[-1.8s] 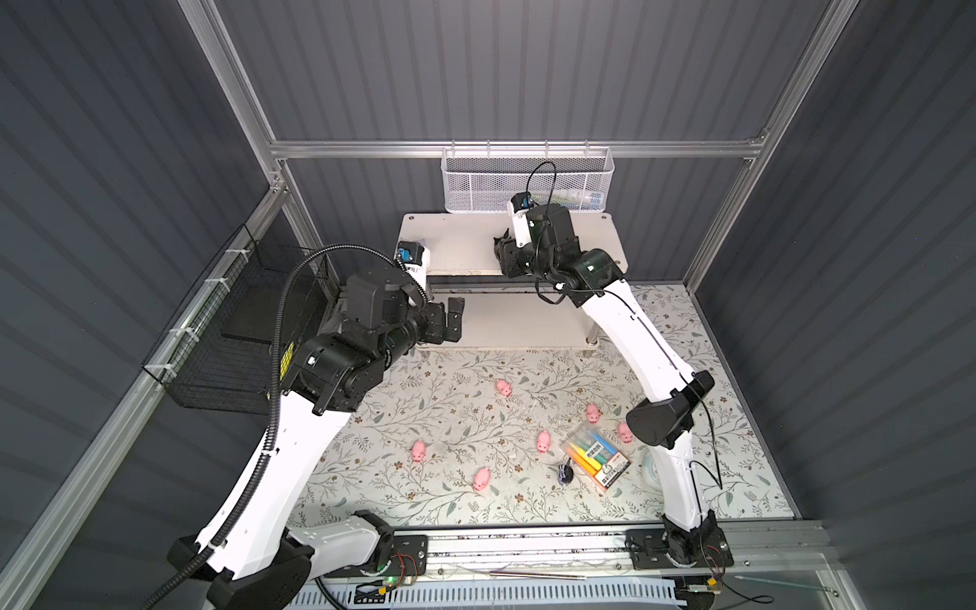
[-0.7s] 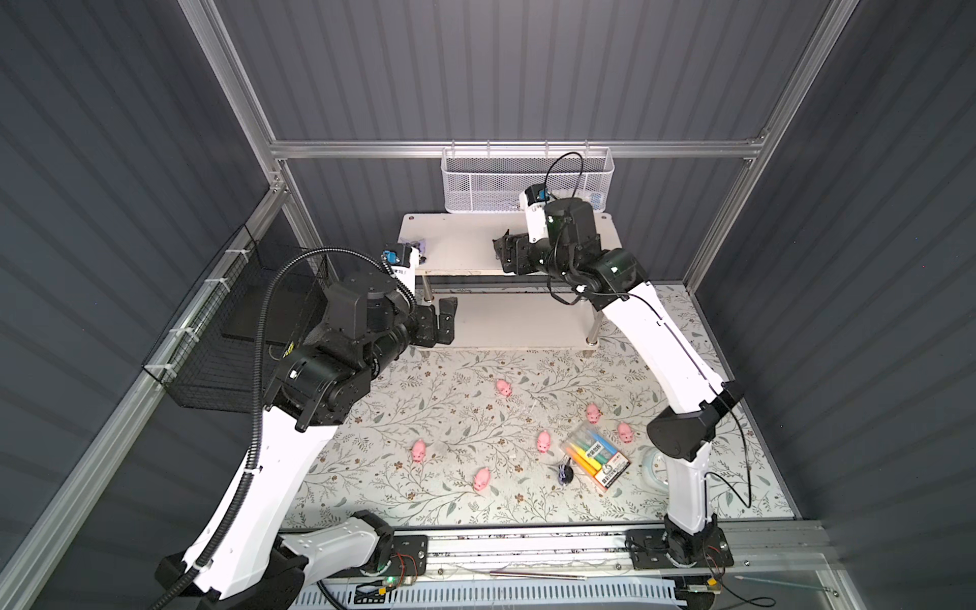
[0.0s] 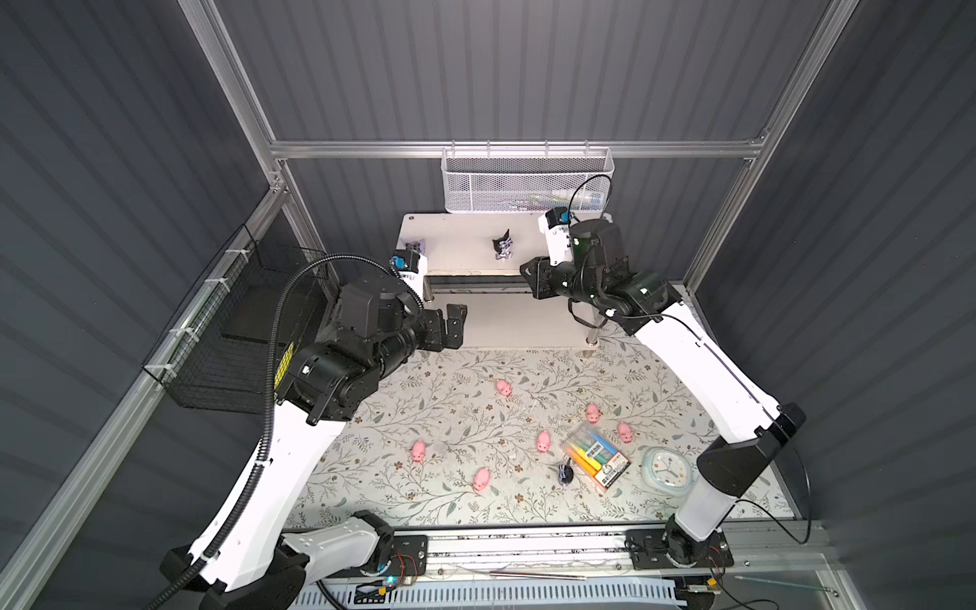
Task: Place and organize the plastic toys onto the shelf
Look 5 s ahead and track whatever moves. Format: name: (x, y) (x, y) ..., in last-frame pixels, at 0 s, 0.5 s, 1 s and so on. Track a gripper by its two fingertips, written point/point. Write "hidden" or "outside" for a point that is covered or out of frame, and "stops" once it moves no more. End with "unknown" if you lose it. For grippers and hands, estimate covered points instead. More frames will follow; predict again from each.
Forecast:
robot's left gripper: (416, 305)/(465, 309) (406, 309)/(455, 313) (403, 308)/(453, 312) (401, 307)/(452, 311) (399, 307)/(450, 311) (398, 307)/(449, 311) (393, 306)/(445, 310) (392, 306)/(444, 310) (391, 347)/(440, 350) (408, 408)/(449, 405) (429, 424)/(465, 419)
robot's right gripper: (520, 269)/(527, 268) (504, 267)/(513, 266) (499, 258)/(508, 257) (495, 259)/(505, 259) (491, 260)/(501, 259) (490, 258)/(500, 258) (486, 260)/(498, 260) (486, 252)/(509, 249) (535, 304)/(569, 297) (573, 383)/(607, 376) (580, 430)/(613, 425)

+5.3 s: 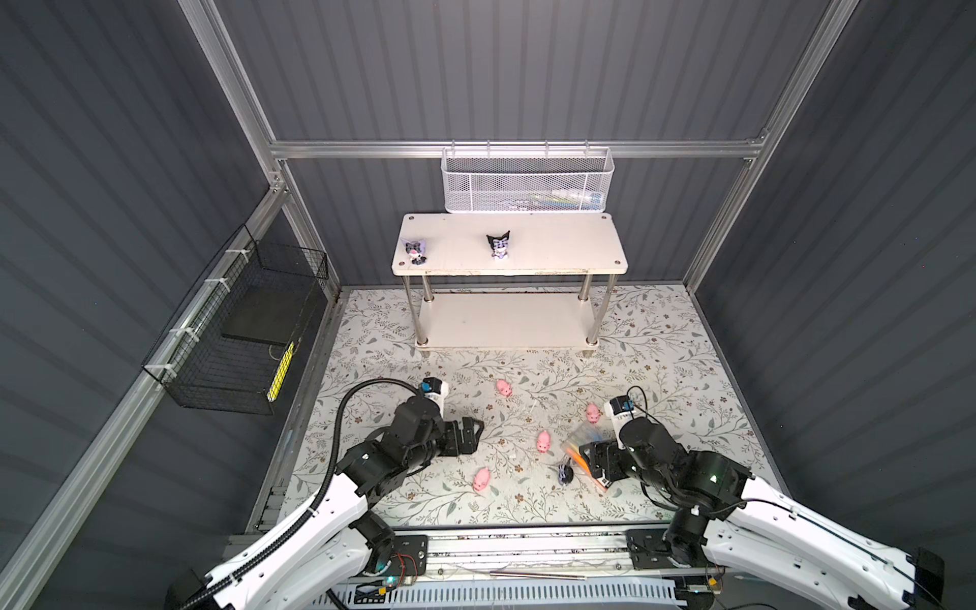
robot's right gripper: (581, 449)/(612, 443) (571, 476)/(595, 469) (560, 474)/(584, 470) (554, 473)/(574, 471) (556, 471)/(571, 469) (556, 466)/(568, 463) (552, 463)/(562, 456) (547, 466)/(557, 457) (546, 466)/(559, 453) (544, 468)/(563, 452) (550, 471)/(572, 455)

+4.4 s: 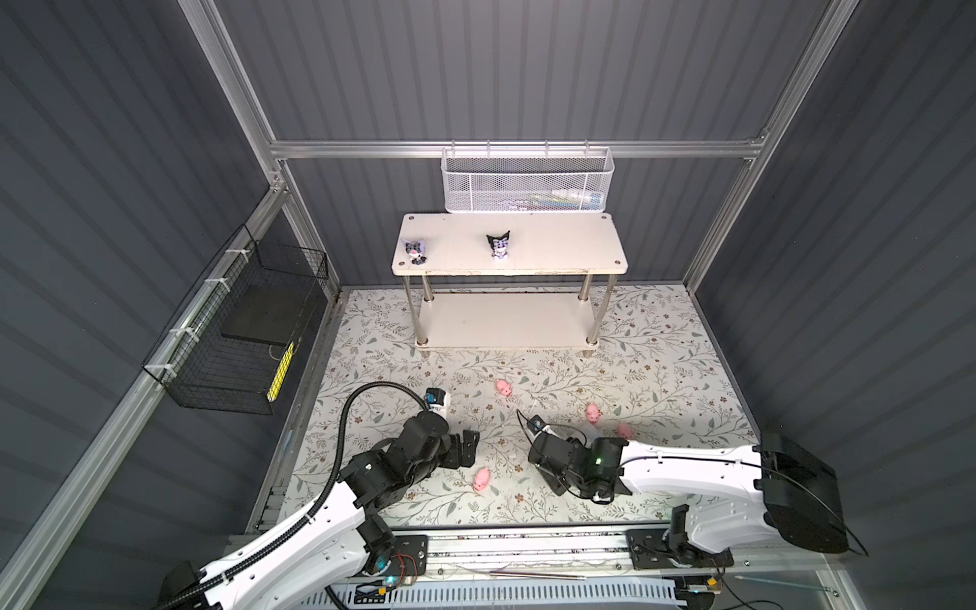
robot's right gripper: (544, 467)/(562, 452) (548, 470)/(571, 454) (555, 473)/(578, 457) (559, 471)/(584, 456) (554, 476)/(582, 460) (549, 478)/(579, 465) (537, 472)/(567, 461) (538, 466)/(562, 459) stops

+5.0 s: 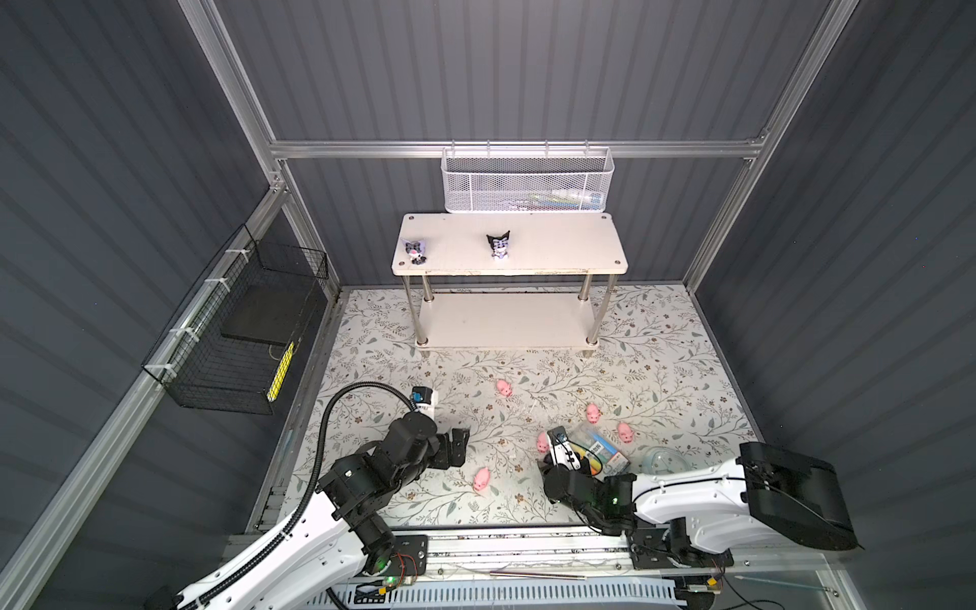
robot's left gripper: (430, 430)/(468, 433) (430, 429)/(469, 432) (429, 428)/(467, 431) (429, 429)/(468, 431) (430, 429)/(468, 432) (430, 428)/(468, 432) (429, 428)/(468, 432) (429, 428)/(468, 432) (434, 425)/(473, 429) (453, 400)/(492, 408) (475, 376)/(515, 390)
robot's right gripper: (538, 463)/(556, 455) (538, 465)/(562, 455) (540, 468)/(566, 454) (542, 472)/(568, 456) (538, 462)/(560, 446) (537, 464)/(554, 451) (539, 460)/(551, 451) (538, 453)/(550, 444) (545, 426)/(560, 420) (558, 373)/(575, 369) (576, 312)/(595, 310)

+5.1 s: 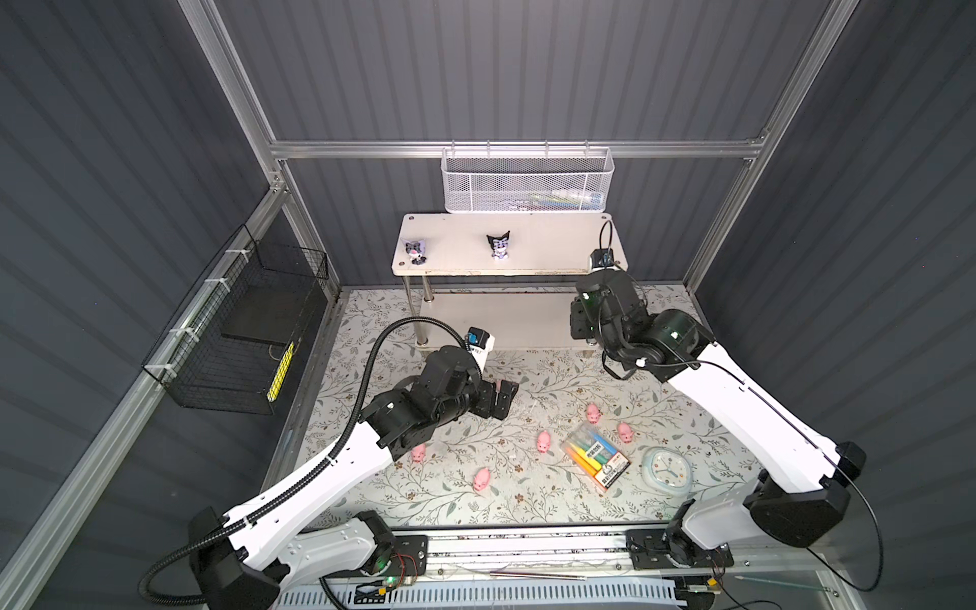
robot's left gripper: (478, 373)/(518, 387) (492, 345)/(532, 363) (497, 341)/(537, 359) (497, 340)/(537, 359) (496, 340)/(536, 360) stops
robot's right gripper: (578, 304)/(596, 303) (582, 249)/(601, 250) (587, 239)/(605, 240) (592, 235)/(610, 238) (598, 234)/(615, 238) (594, 237)/(610, 242) (592, 236)/(608, 242) (591, 237)/(608, 242) (591, 237)/(608, 242) (587, 236)/(610, 243) (578, 235)/(613, 244)

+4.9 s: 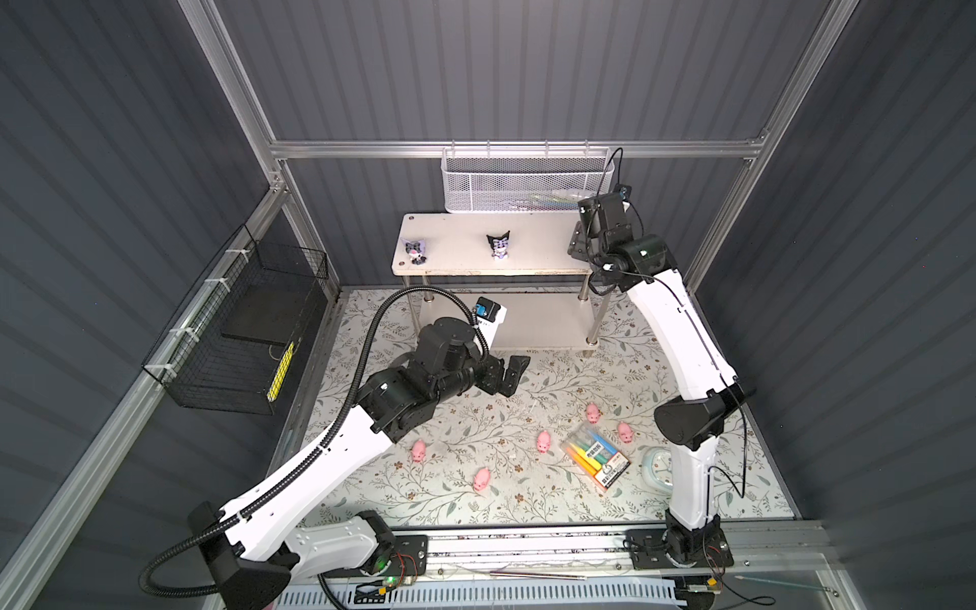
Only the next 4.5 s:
robot's left gripper: (489, 340)/(529, 361) (486, 339)/(527, 359) (466, 340)/(510, 359) (454, 354)/(498, 368) (454, 354)/(498, 367) (455, 354)/(499, 367) (456, 354)/(500, 368) (456, 353)/(499, 368) (446, 351)/(491, 364) (414, 395)/(456, 393)
robot's right gripper: (580, 235)/(613, 244) (583, 224)/(625, 237) (620, 250)/(639, 255) (625, 258)/(638, 263) (601, 250)/(613, 255) (591, 244)/(603, 250) (584, 243)/(596, 249) (583, 242)/(596, 248) (600, 252)/(635, 261) (616, 353)/(653, 360)

